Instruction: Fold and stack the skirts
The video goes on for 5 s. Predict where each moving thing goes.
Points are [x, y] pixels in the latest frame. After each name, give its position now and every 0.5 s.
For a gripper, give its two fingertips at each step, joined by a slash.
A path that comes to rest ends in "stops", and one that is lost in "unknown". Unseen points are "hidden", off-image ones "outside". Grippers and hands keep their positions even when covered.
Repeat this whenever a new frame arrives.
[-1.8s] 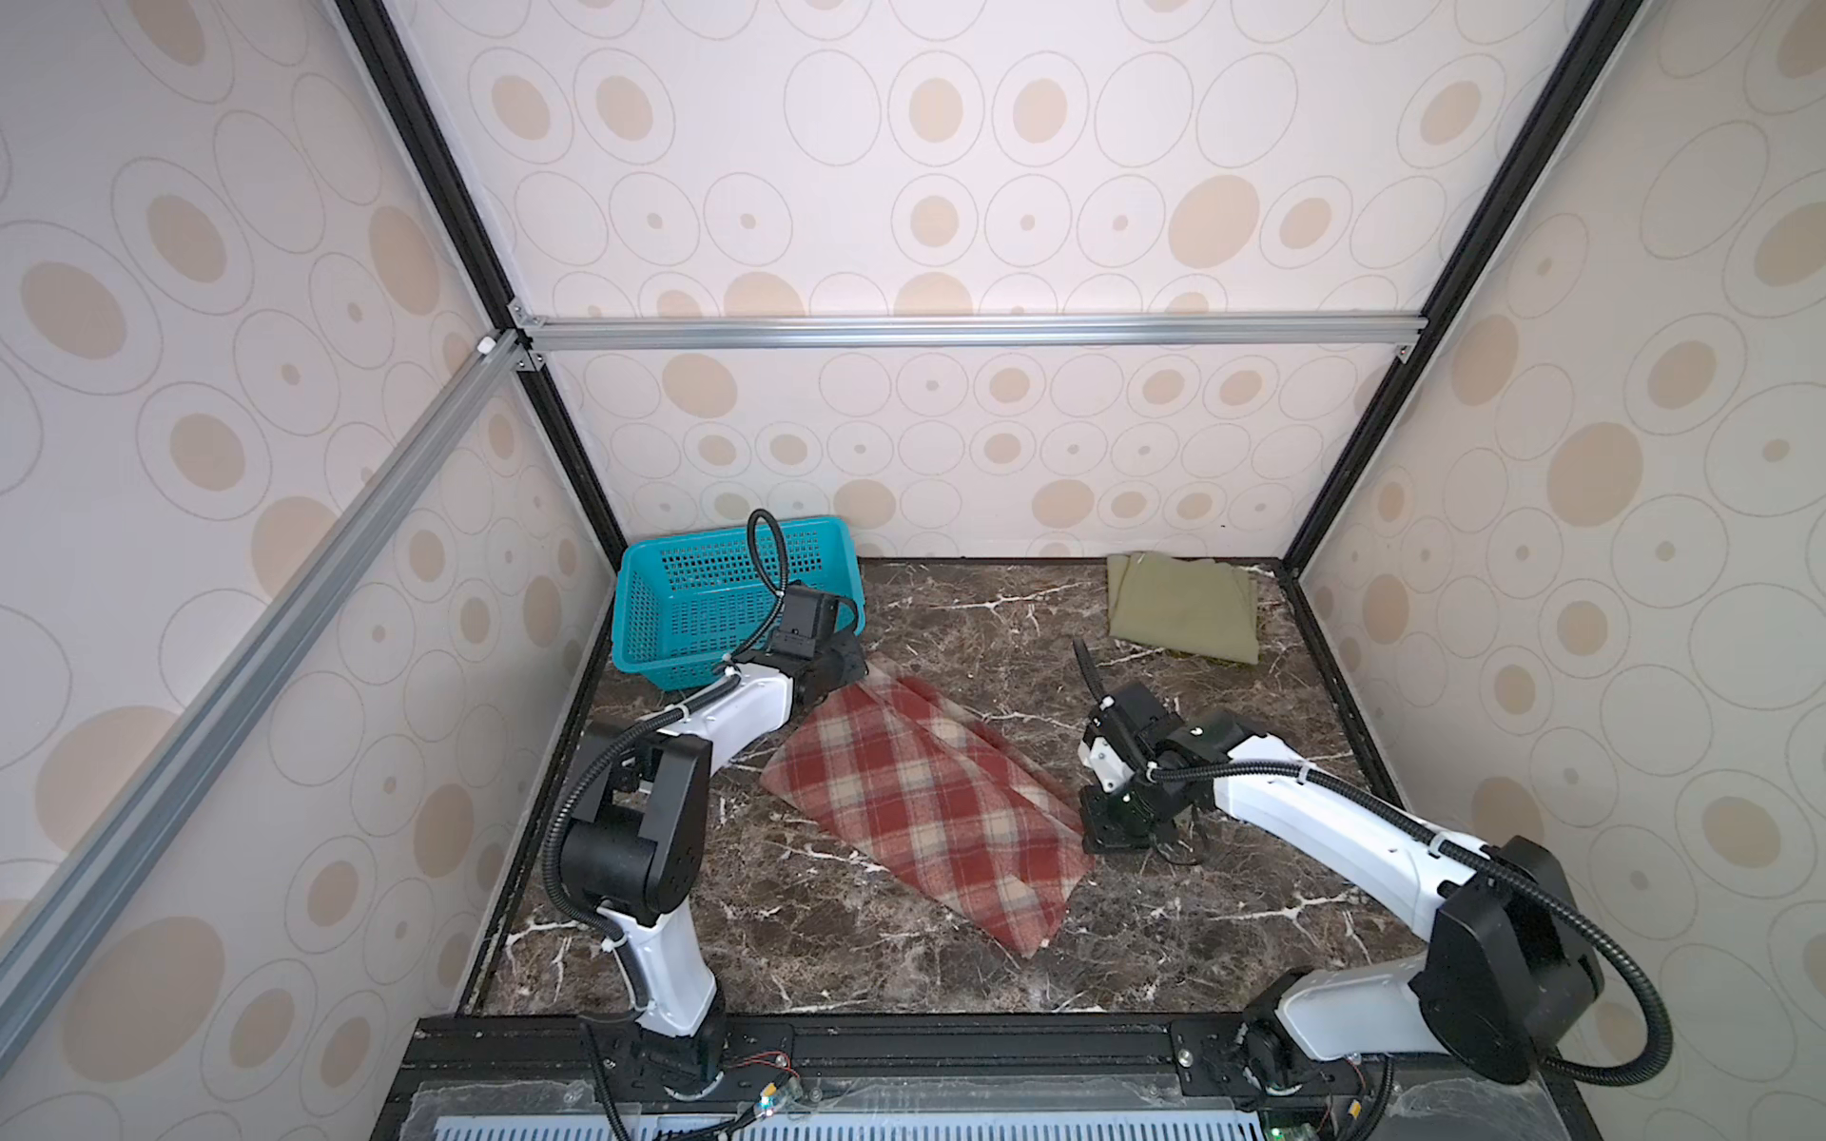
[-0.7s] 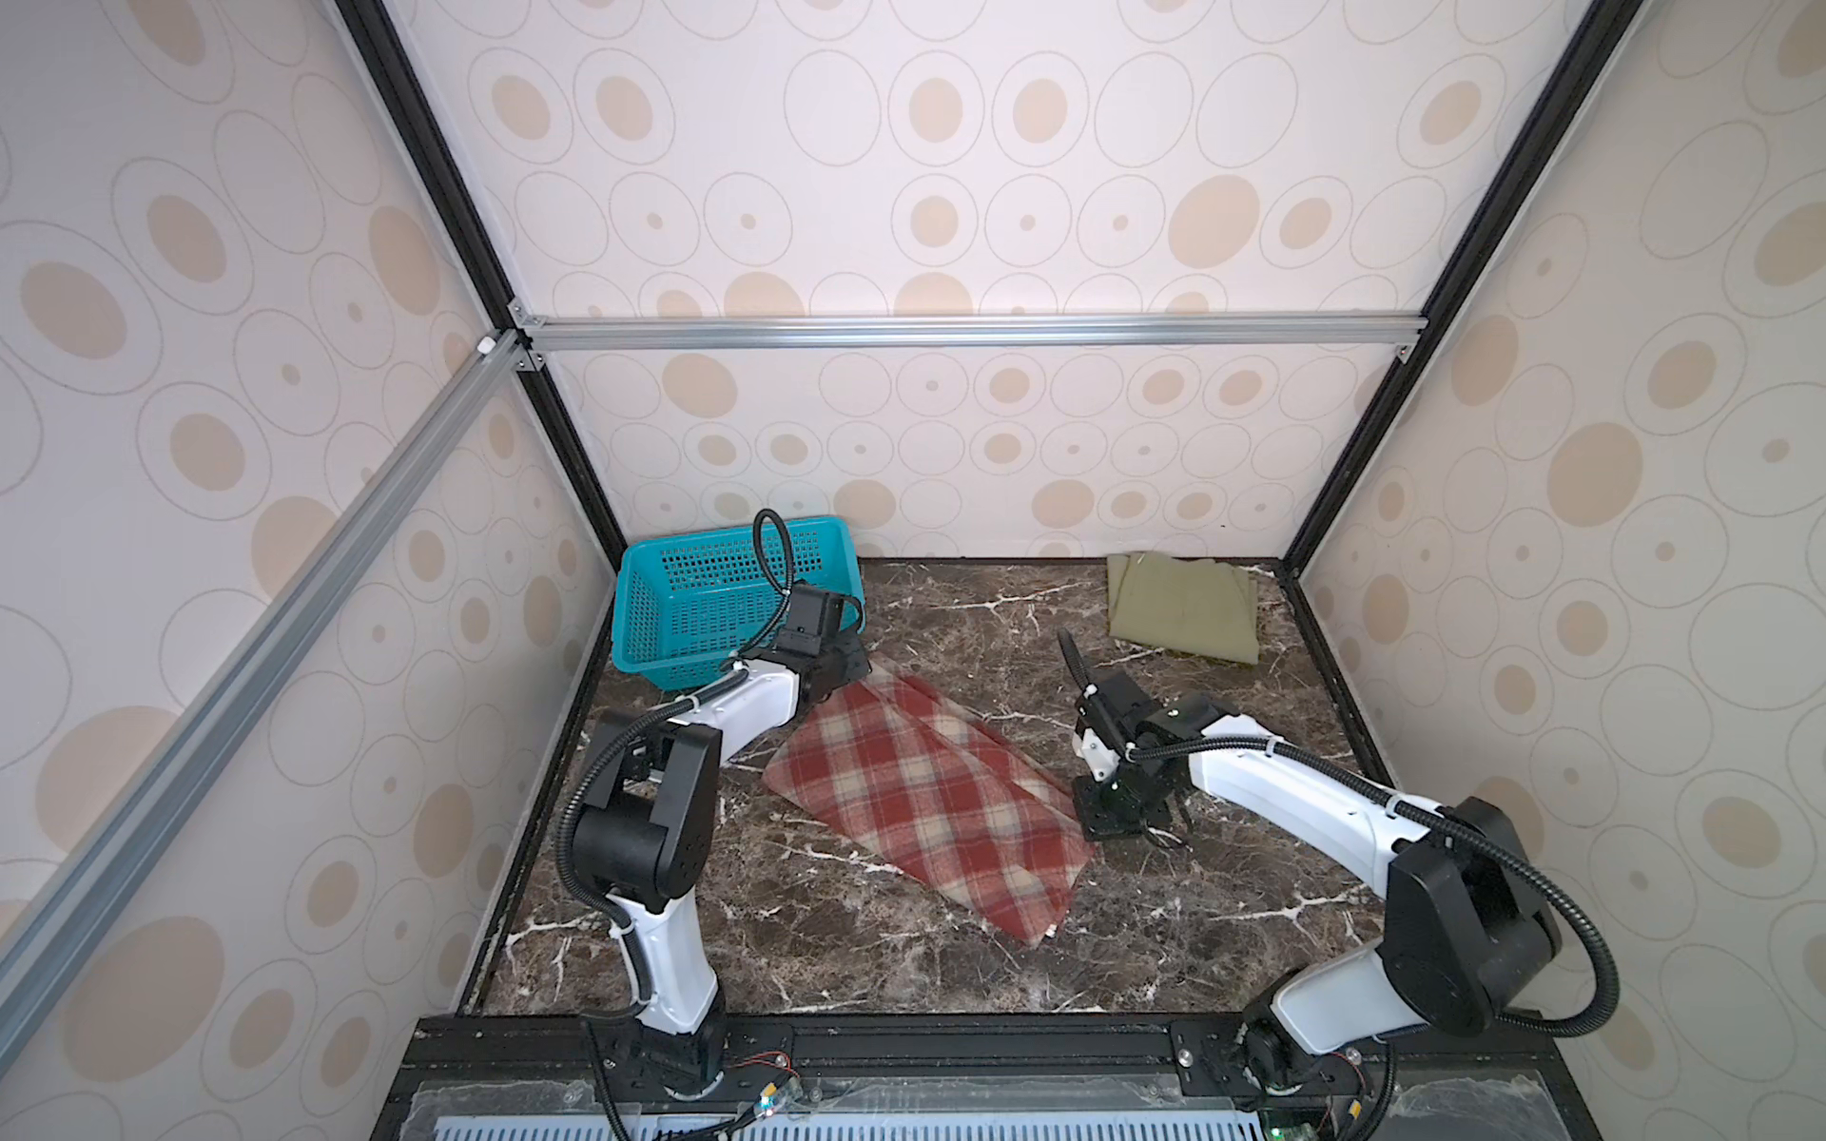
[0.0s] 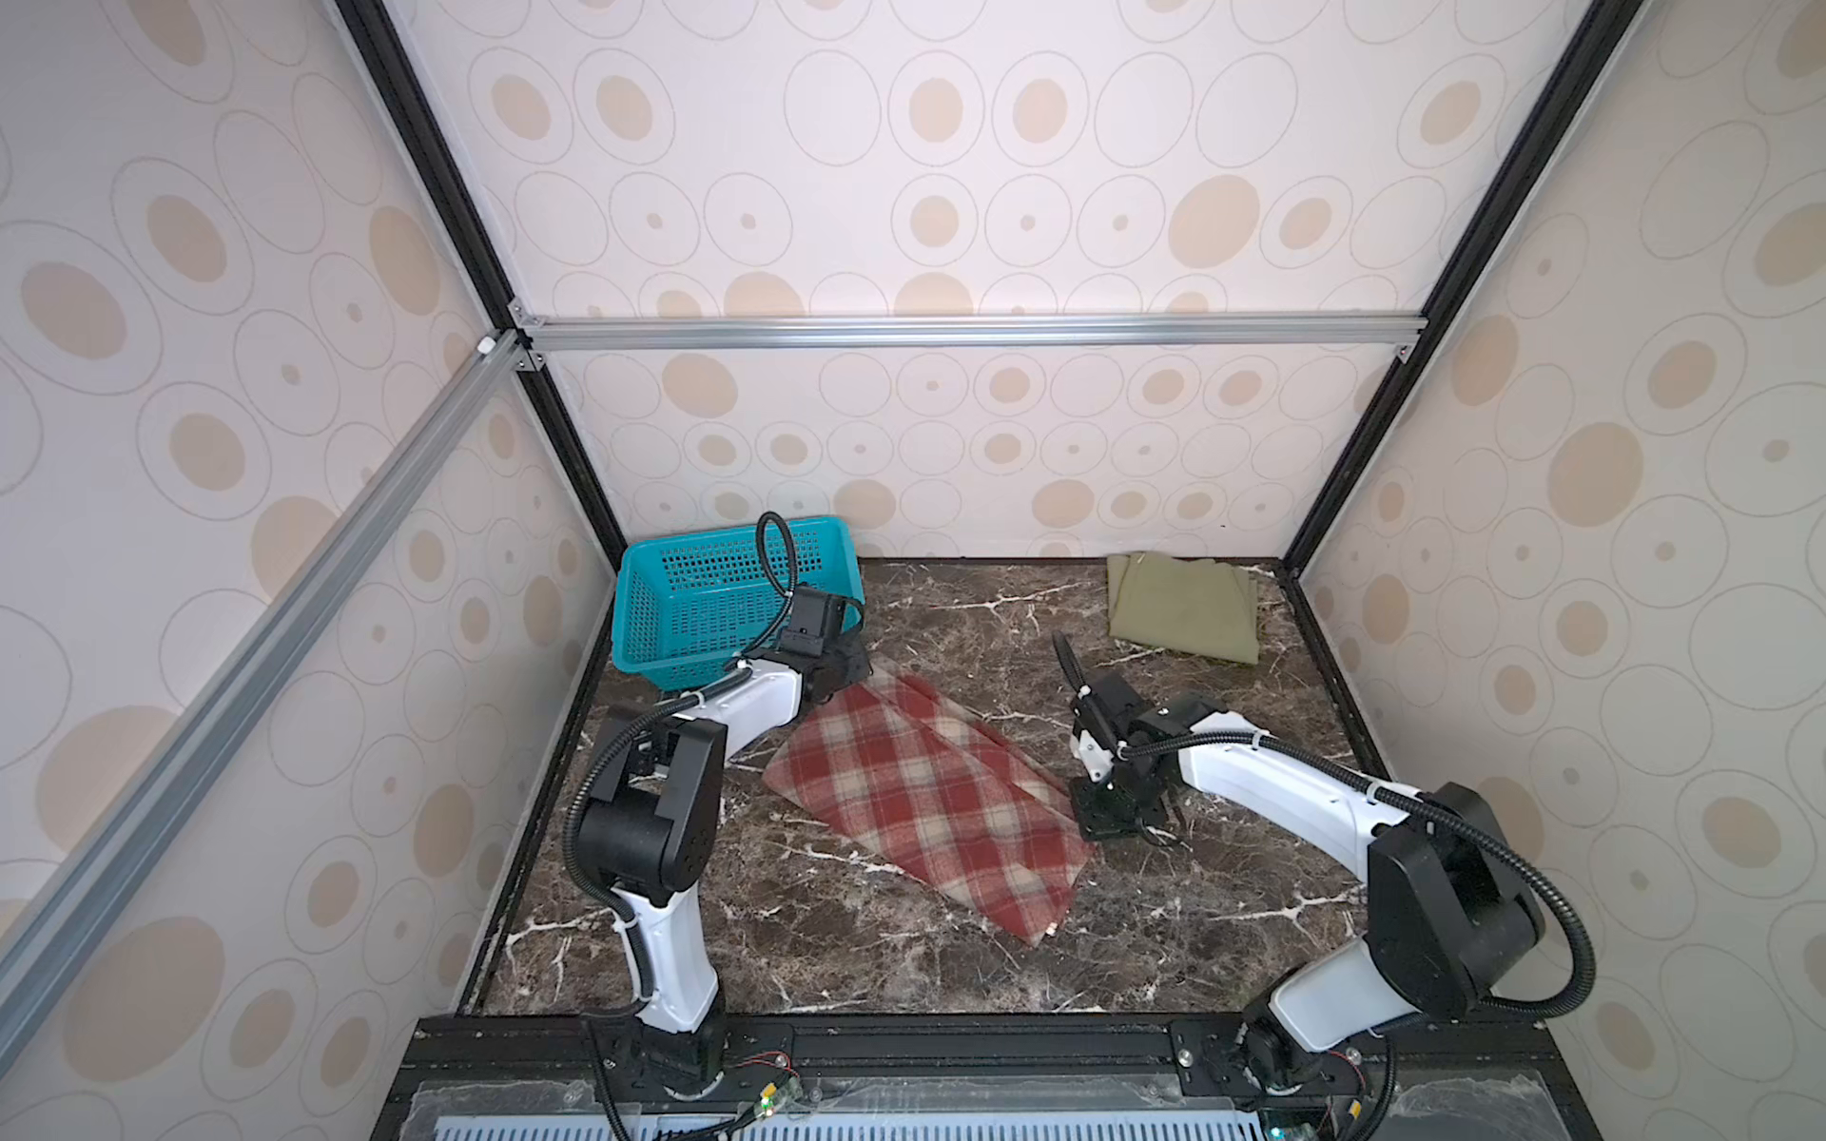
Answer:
robot's left gripper: [847, 660]/[850, 659] [839, 662]/[859, 654] [866, 668]/[879, 663] [885, 685]/[896, 681] [886, 681]/[897, 677] [886, 675]/[898, 672] [885, 662]/[896, 658] [879, 684]/[890, 681] [855, 699]/[869, 695] [830, 779]/[845, 774] [828, 794]/[844, 788]
robot's right gripper: [1088, 835]/[1092, 835] [1080, 833]/[1109, 829] [1082, 807]/[1084, 807] [1077, 835]/[1079, 835] [1090, 830]/[1092, 830] [1090, 837]/[1092, 837] [1090, 818]/[1092, 818] [1093, 814]/[1095, 814] [1103, 753]/[1105, 753] [1093, 834]/[1096, 834] [1112, 857]/[1114, 858]

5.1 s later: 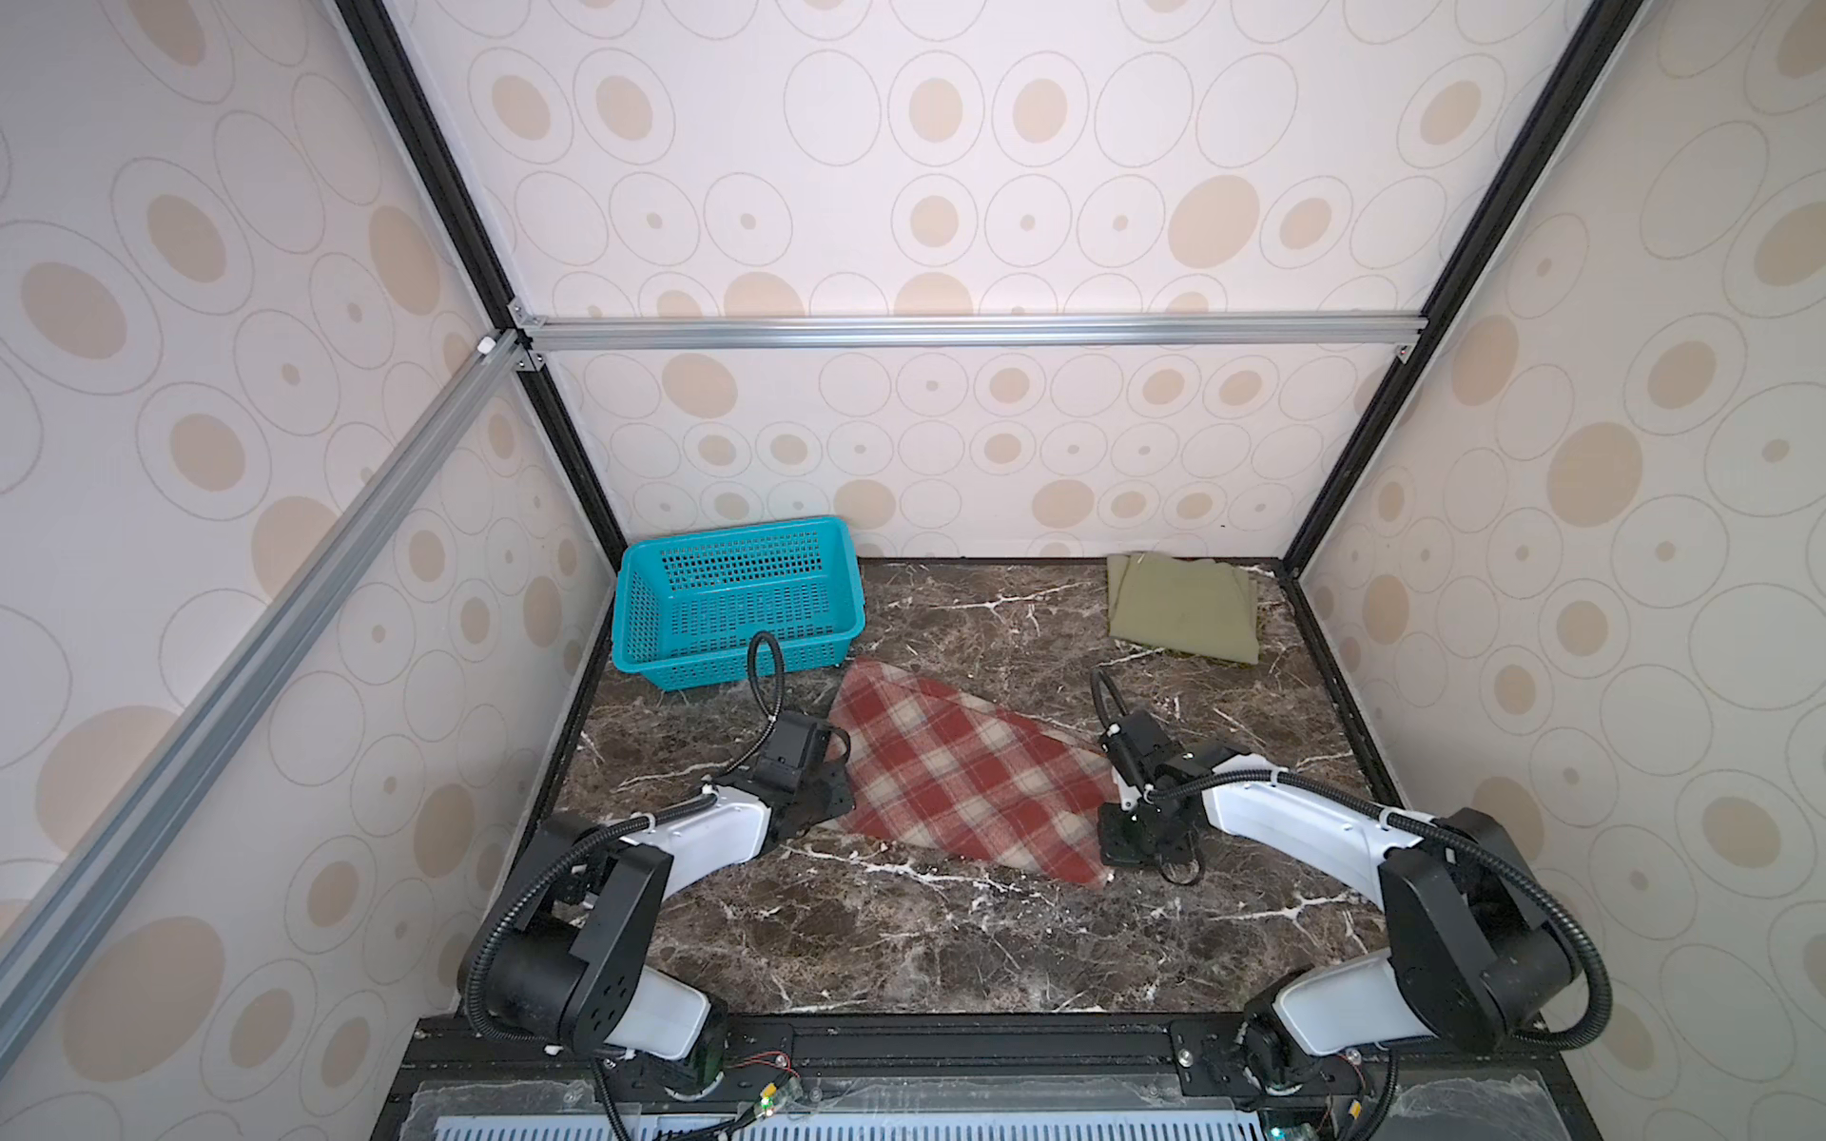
red plaid skirt: [956, 773] [953, 790] [950, 790] [952, 793] [962, 796] [962, 796] [962, 796] [962, 796] [962, 796] [962, 796] [1007, 791]
robot's left gripper: [828, 794]/[844, 789] [818, 833]/[834, 826] [825, 800]/[844, 794] [846, 784]/[862, 780] [845, 788]/[861, 784] [1000, 769]/[1015, 771] [1045, 793]/[1059, 795] [1051, 794]/[1063, 796] [1051, 795]/[1062, 797] [1051, 795]/[1061, 796] [977, 772]/[986, 774]
robot's right gripper: [1117, 861]/[1119, 861] [1115, 820]/[1118, 820] [1084, 839]/[1086, 839] [1098, 858]/[1101, 858] [1096, 813]/[1120, 817] [1121, 784]/[1149, 800] [1109, 795]/[1136, 812] [1099, 795]/[1123, 812] [1086, 793]/[1104, 808] [1091, 801]/[1092, 802] [1124, 778]/[1128, 780]

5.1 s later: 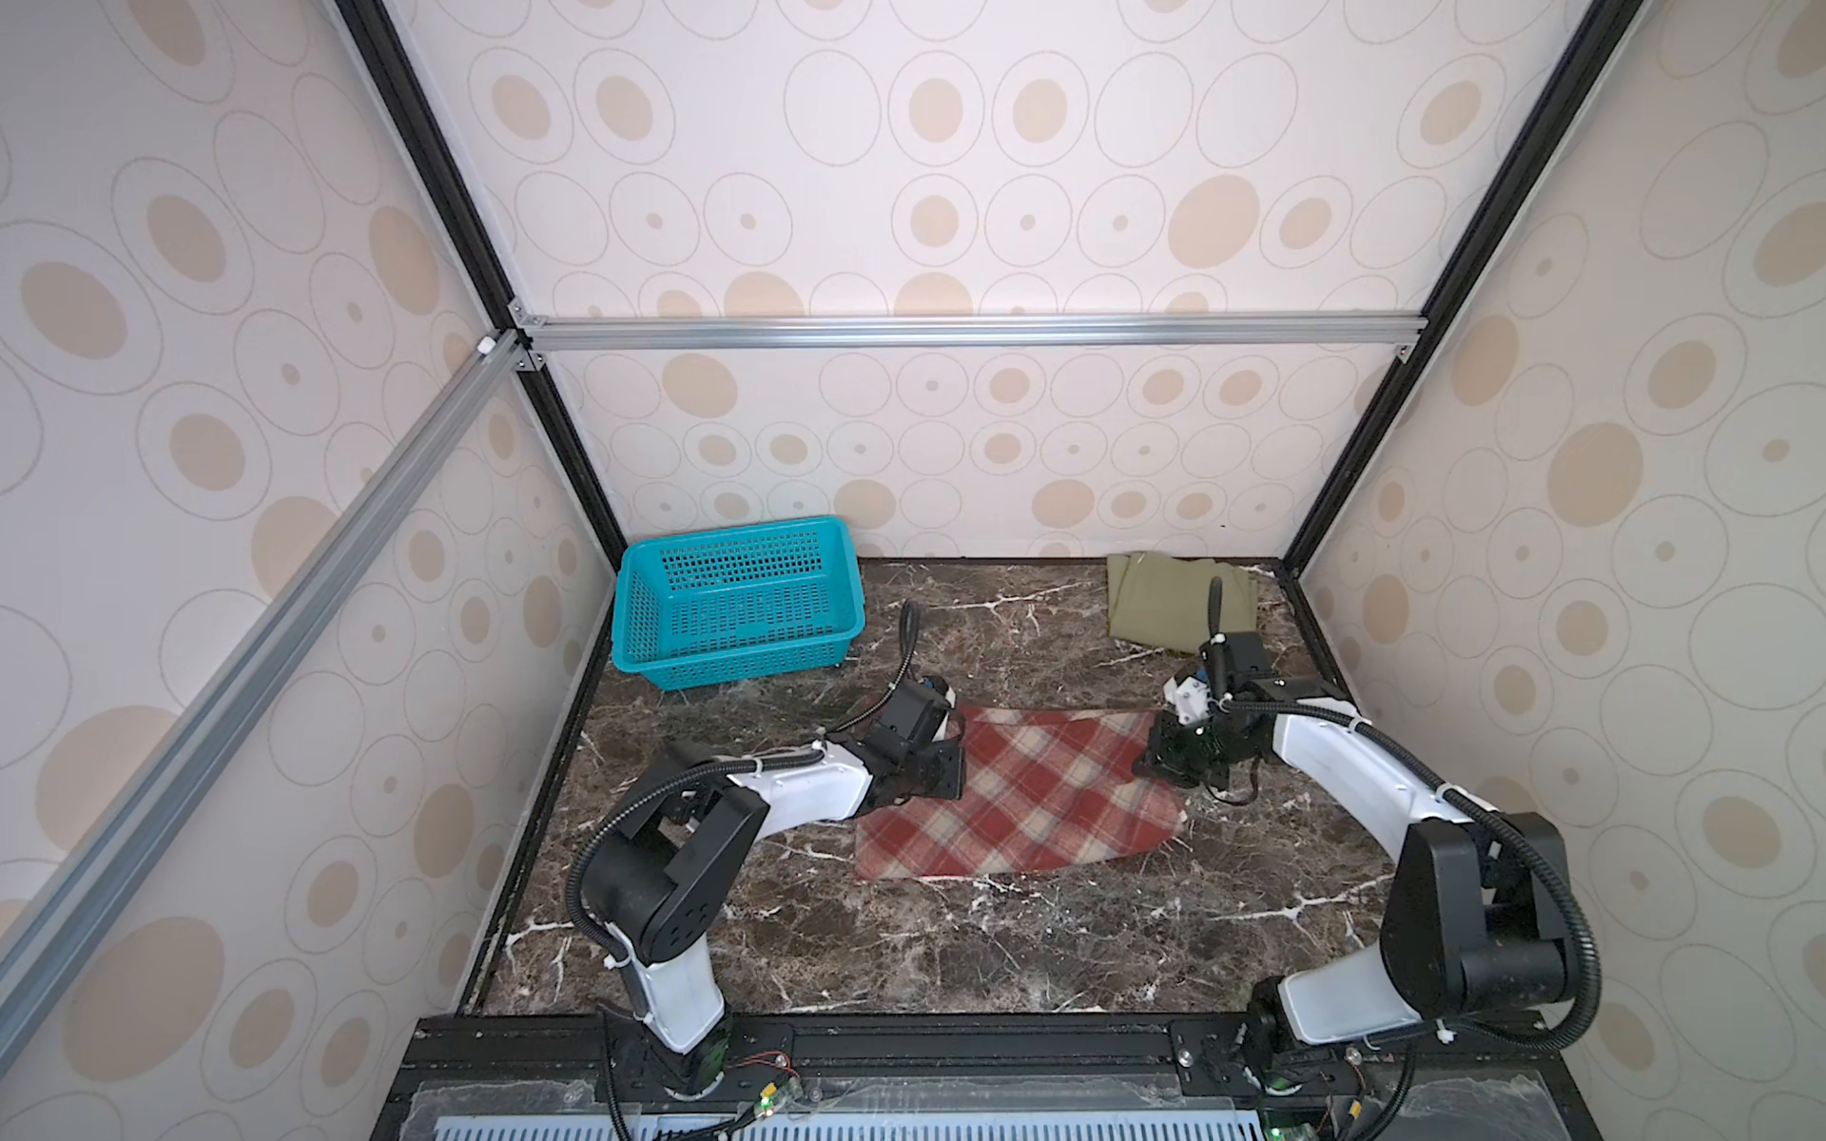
red plaid skirt: [1019, 790] [1045, 790] [1062, 796] [1059, 800] [1053, 802] [1055, 802] [1053, 802] [1049, 804] stops
robot's left gripper: [957, 772]/[967, 774] [961, 797]/[971, 798] [1003, 804]/[1012, 805] [1034, 807]/[1042, 807] [998, 803]/[1008, 804] [994, 827]/[1003, 828] [1004, 826]/[1012, 826] [1002, 828]/[1011, 828] [992, 833]/[1000, 834] [953, 827]/[961, 826] [932, 809]/[941, 808]
robot's right gripper: [1137, 770]/[1141, 772] [1165, 762]/[1170, 763] [1144, 743]/[1149, 744] [1088, 755]/[1093, 757] [1087, 754]/[1092, 756] [1085, 758]/[1090, 759] [1060, 770]/[1065, 771] [1037, 777]/[1042, 778] [1006, 784]/[1024, 789] [987, 779]/[1013, 786] [981, 765]/[1007, 772]

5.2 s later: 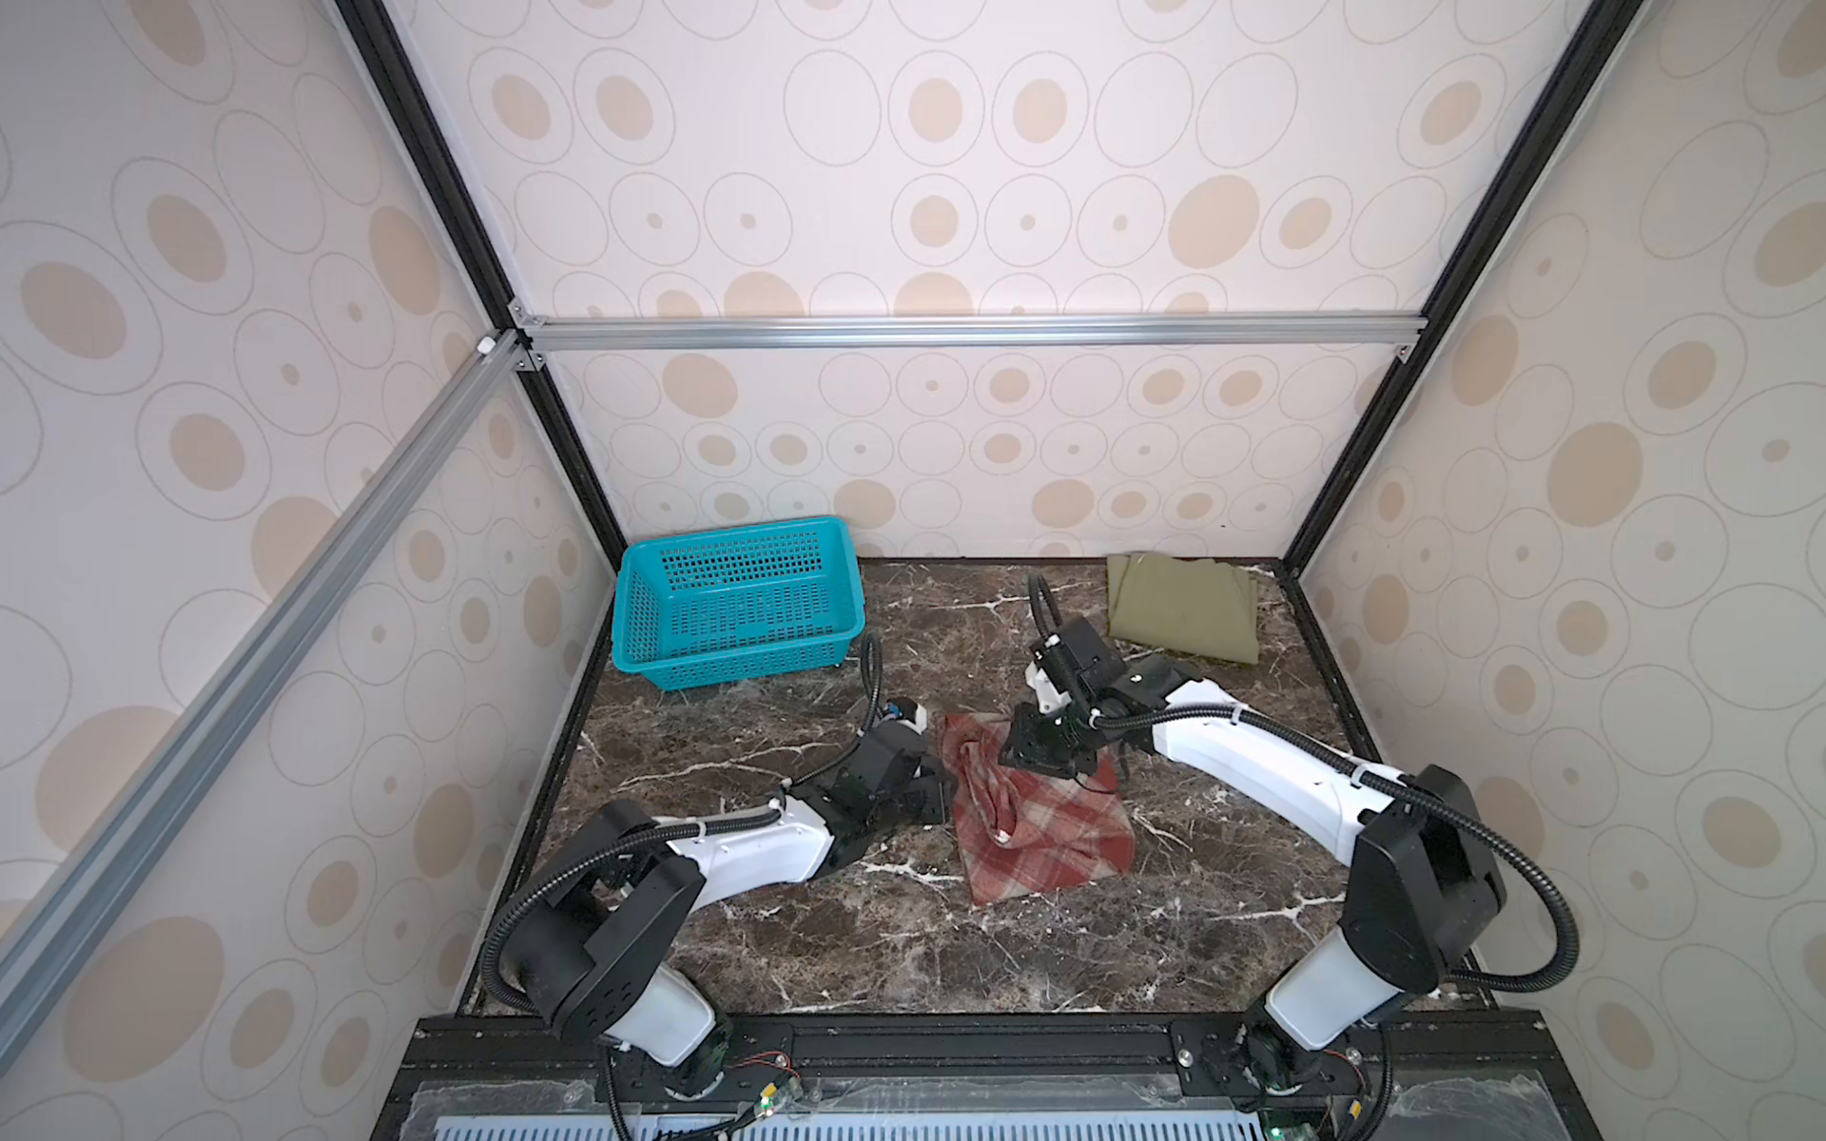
red plaid skirt: [1036, 810] [1038, 813] [1037, 812] [1036, 811] [1035, 810] [1032, 810] [1027, 813] [1029, 813] [1028, 813] [1003, 809] [988, 807]
robot's left gripper: [935, 781]/[955, 781] [975, 760]/[1010, 760] [991, 746]/[1021, 745] [997, 758]/[1017, 756] [989, 755]/[1006, 751] [982, 749]/[997, 745] [973, 730]/[989, 726] [1011, 720]/[1030, 719] [1004, 827]/[1023, 826] [971, 805]/[988, 803] [949, 751]/[968, 751]
robot's right gripper: [1000, 760]/[1022, 765] [1027, 801]/[1036, 803] [1010, 828]/[1014, 828] [1004, 845]/[1006, 845] [1001, 829]/[1002, 829] [995, 850]/[997, 850] [980, 845]/[982, 846] [1078, 728]/[1080, 729] [1061, 762]/[1063, 763] [1068, 787]/[1070, 788] [1032, 831]/[1034, 832]

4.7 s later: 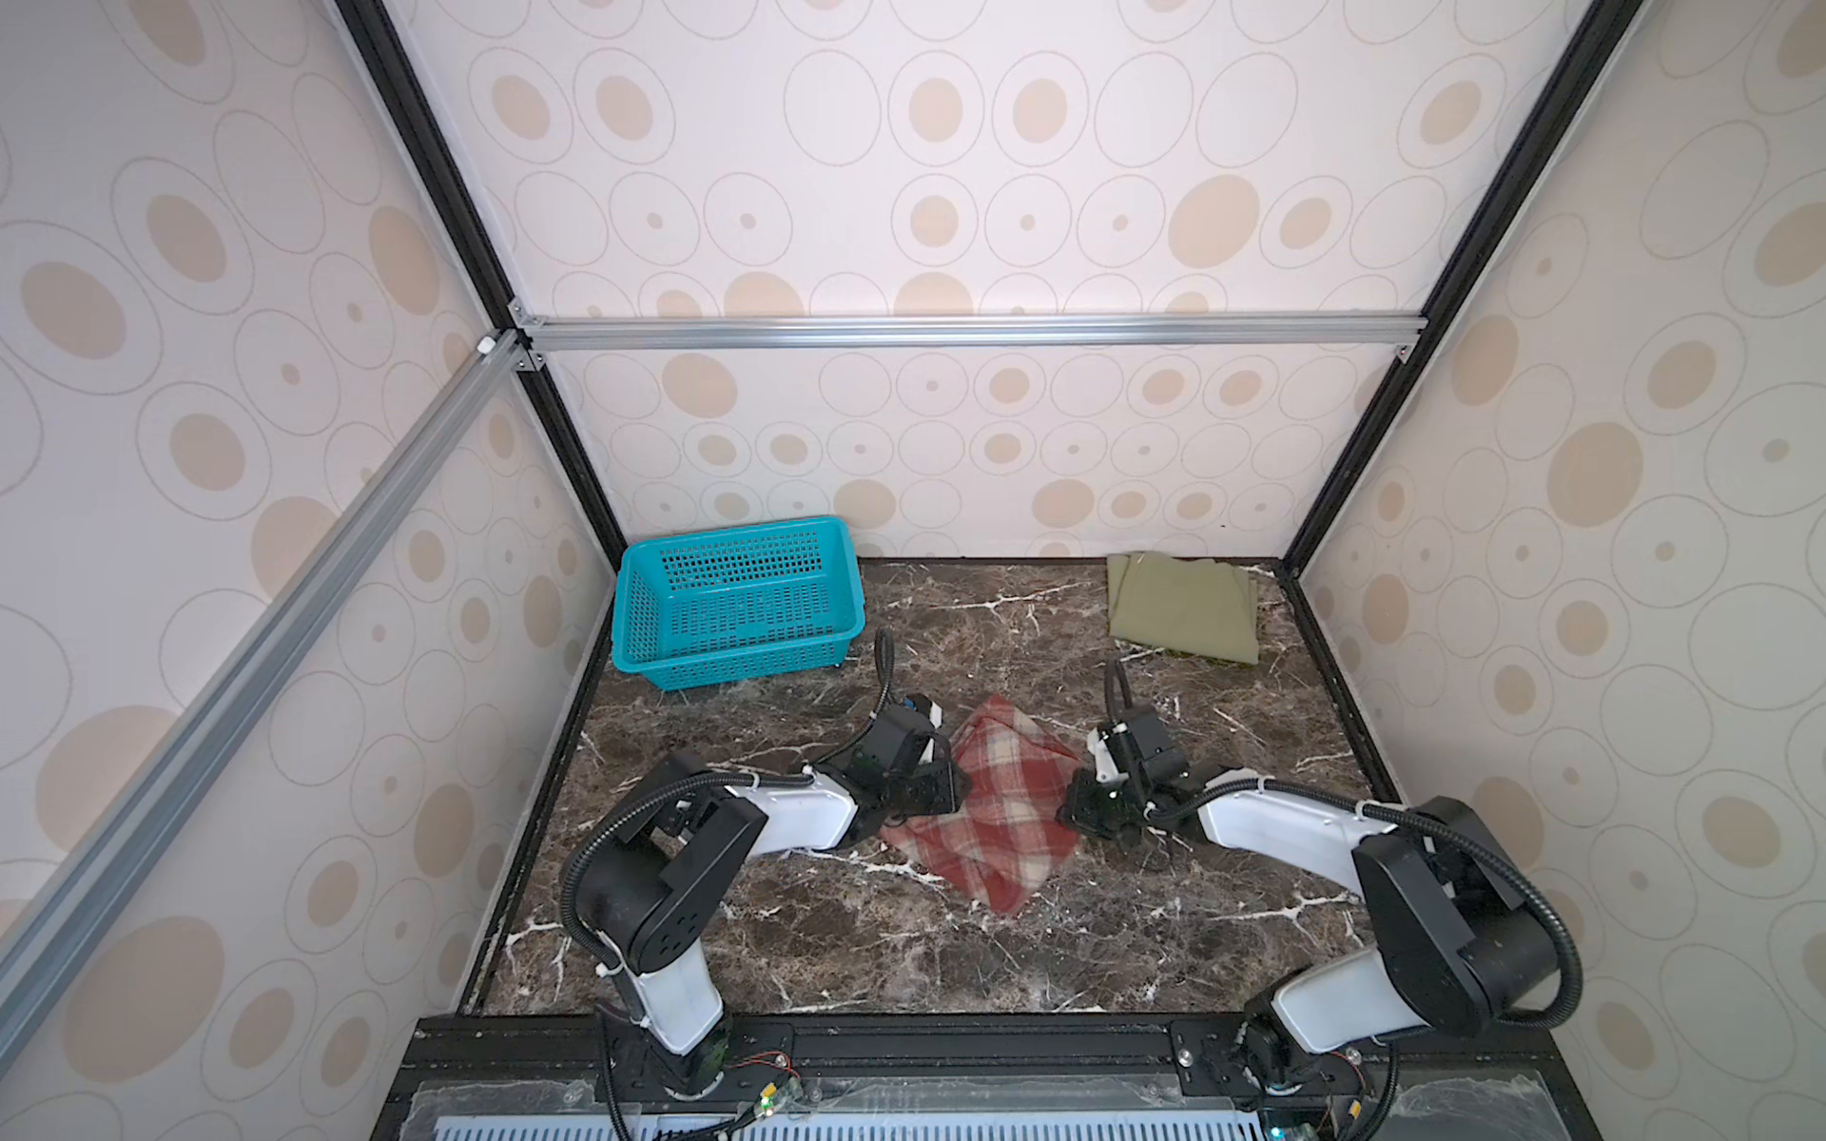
robot's left gripper: [951, 784]/[968, 783] [966, 755]/[985, 757] [949, 846]/[969, 847] [932, 852]/[950, 851] [906, 812]/[938, 812] [899, 841]/[926, 840] [897, 852]/[918, 851] [901, 801]/[925, 801] [977, 799]/[997, 800] [996, 806]/[1015, 808] [996, 808]/[1015, 809]
robot's right gripper: [1058, 817]/[1060, 818] [1026, 785]/[1028, 786] [1031, 783]/[1033, 783] [1037, 803]/[1039, 804] [1055, 806]/[1057, 807] [1022, 772]/[1024, 773] [1012, 796]/[1014, 797] [1021, 780]/[1044, 792] [1049, 792]/[1083, 809] [1039, 815]/[1076, 834] [1025, 809]/[1055, 825]

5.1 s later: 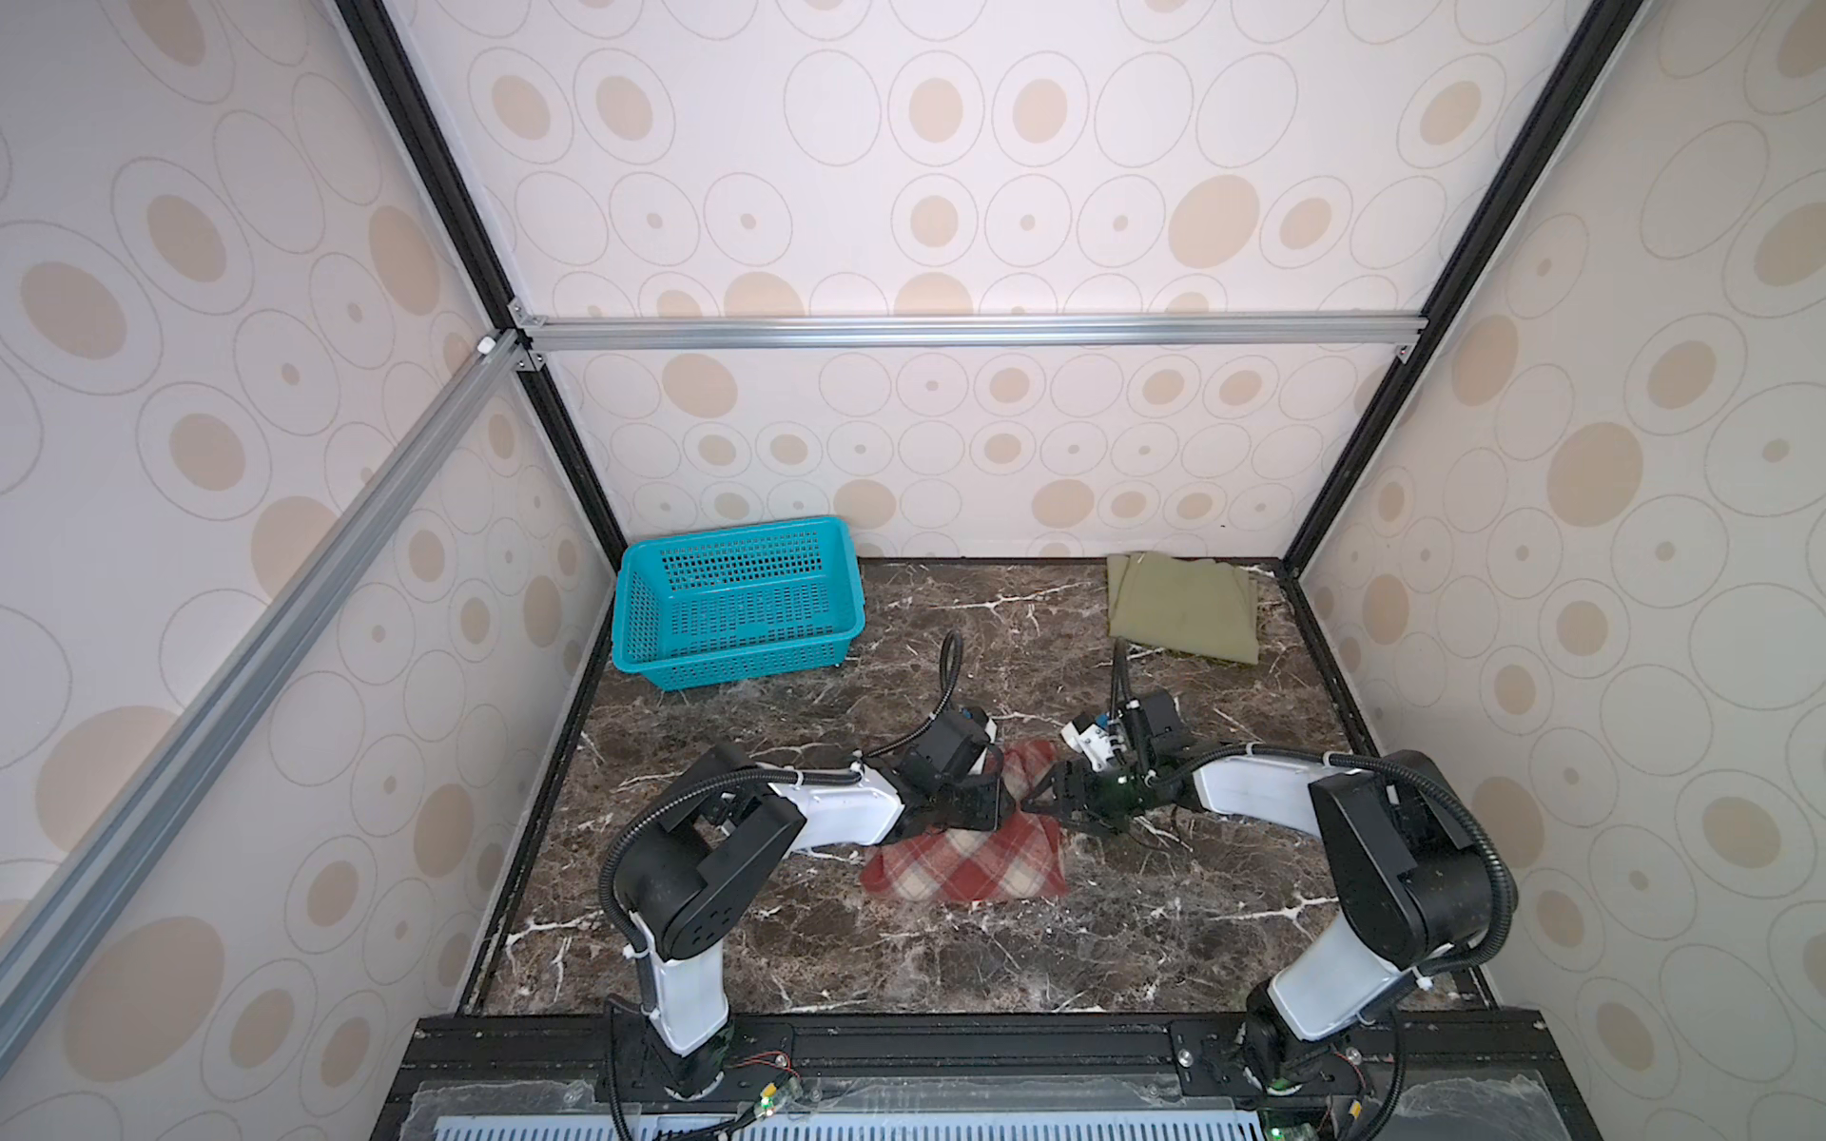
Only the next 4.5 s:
red plaid skirt: [967, 822] [967, 822] [965, 822] [962, 822] [965, 822] [973, 824] [1011, 760] [1063, 661] [1099, 588] [1109, 547]
robot's left gripper: [997, 808]/[1015, 809] [997, 807]/[1016, 809] [989, 801]/[1008, 803] [965, 812]/[984, 813] [975, 809]/[994, 811] [972, 804]/[990, 806] [944, 753]/[964, 753] [934, 746]/[954, 745] [931, 738]/[950, 737] [936, 731]/[955, 729]
robot's right gripper: [1023, 809]/[1053, 824] [1011, 812]/[1042, 821] [1013, 816]/[1031, 820] [1010, 815]/[1029, 819] [995, 806]/[1016, 811] [1005, 811]/[1008, 812] [1042, 733]/[1047, 735] [1073, 627]/[1076, 628] [1118, 555]/[1121, 557] [1127, 521]/[1129, 523]

